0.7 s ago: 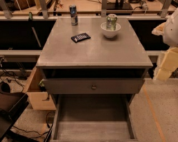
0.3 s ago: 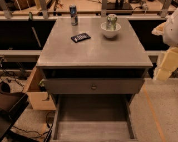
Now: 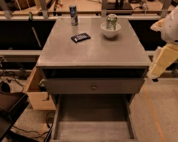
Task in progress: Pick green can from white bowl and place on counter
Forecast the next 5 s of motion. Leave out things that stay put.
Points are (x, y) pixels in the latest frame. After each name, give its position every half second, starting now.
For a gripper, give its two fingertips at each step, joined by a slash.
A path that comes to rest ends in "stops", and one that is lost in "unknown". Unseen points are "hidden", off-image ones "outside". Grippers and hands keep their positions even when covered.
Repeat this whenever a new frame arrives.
robot gripper: (151, 77)/(150, 71) (137, 56)/(136, 52) (129, 45)/(128, 41) (123, 38)/(122, 35) (115, 32)/(115, 29) (107, 27)/(107, 24) (103, 23)/(104, 21) (101, 21)/(103, 18) (102, 21)/(105, 17) (102, 20)/(107, 17) (102, 21)/(109, 17)

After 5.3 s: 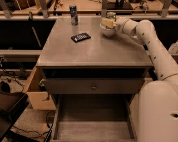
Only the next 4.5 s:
green can: (110, 21) (109, 21) (108, 20) (105, 15) (105, 9) (100, 21) (94, 32) (90, 42) (87, 48) (86, 48)
robot gripper: (102, 21)/(111, 17) (102, 21)/(110, 17) (101, 20)/(110, 16) (98, 13)/(107, 9) (97, 7)/(106, 2) (92, 20)/(99, 14) (86, 33)/(92, 25) (82, 43)/(87, 34) (79, 50)/(84, 39) (78, 50)/(83, 39)

